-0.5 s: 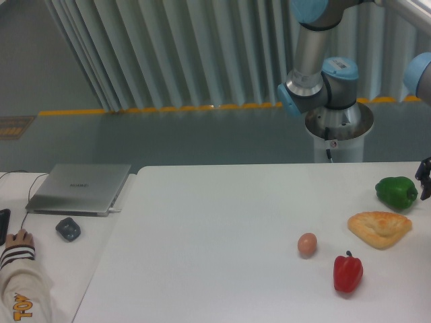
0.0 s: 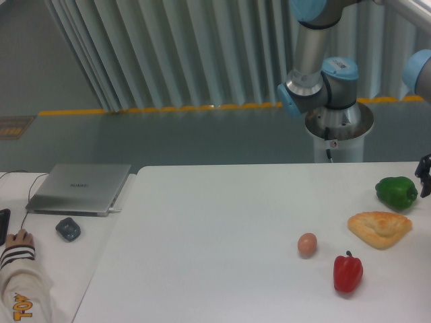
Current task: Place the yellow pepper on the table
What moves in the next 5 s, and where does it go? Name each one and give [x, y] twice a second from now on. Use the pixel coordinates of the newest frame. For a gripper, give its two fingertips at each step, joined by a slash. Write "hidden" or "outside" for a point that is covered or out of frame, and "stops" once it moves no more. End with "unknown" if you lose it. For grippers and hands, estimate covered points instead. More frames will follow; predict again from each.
gripper: outside/[427, 197] outside outside outside outside outside outside outside outside outside outside

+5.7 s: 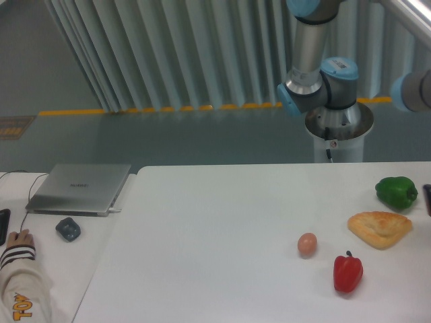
yellow bell pepper: hidden [422, 223] [394, 209] [357, 205] [341, 215] [333, 228] [333, 233] stops
gripper: outside outside/[415, 219] [412, 201]/[384, 201] [366, 198]/[341, 198] [347, 221]/[325, 219] [347, 224]/[324, 222] [354, 220]/[318, 217] [378, 212]/[340, 207] [426, 207]/[391, 187] outside outside

